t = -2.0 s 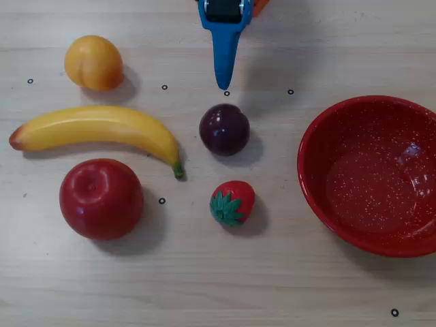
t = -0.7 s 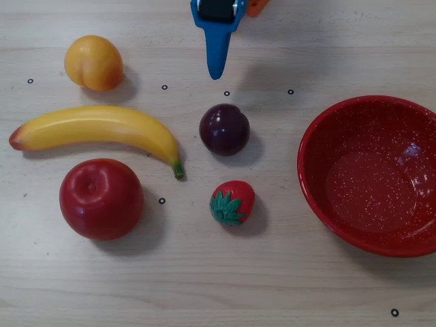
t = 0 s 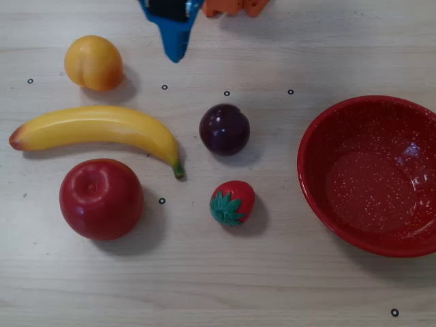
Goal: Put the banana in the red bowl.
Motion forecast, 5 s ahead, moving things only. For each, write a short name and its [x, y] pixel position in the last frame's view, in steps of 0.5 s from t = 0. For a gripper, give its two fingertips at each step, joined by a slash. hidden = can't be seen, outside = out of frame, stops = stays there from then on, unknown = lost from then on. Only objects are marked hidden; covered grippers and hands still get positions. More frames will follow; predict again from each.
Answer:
yellow banana: [99, 129] [99, 129] [99, 129] [99, 129] [99, 129] [99, 129] [99, 129] [99, 129] [99, 129] [106, 122] [108, 113]
red apple: [102, 199] [102, 199] [102, 199] [102, 199] [102, 199] [104, 202] [107, 205] stops
blue gripper: [176, 61]/[180, 57] [131, 67]/[140, 48] [104, 107]/[126, 60] [78, 147]/[111, 72] [71, 165]/[103, 91] [75, 171]/[103, 99] [82, 173]/[105, 104] [88, 172]/[107, 107] [99, 165]/[108, 108] [106, 149]/[110, 101] [108, 132]/[110, 93]

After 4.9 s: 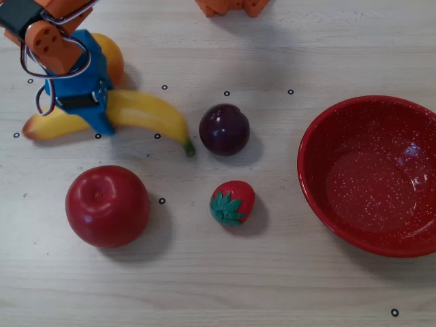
yellow banana: [112, 114] [95, 105] [95, 89] [181, 76] [354, 74] [373, 102] [392, 130] [407, 153] [406, 150] [405, 144] [405, 145]
blue gripper: [111, 134]/[112, 94] [95, 125]/[100, 87] [96, 116]/[106, 76] [178, 109]/[183, 70] [350, 108]/[324, 72] [356, 110]/[337, 86] [363, 111]/[349, 100] [347, 112]/[340, 107] [264, 84]/[262, 80] [223, 79]/[224, 75] [216, 88]/[217, 84]

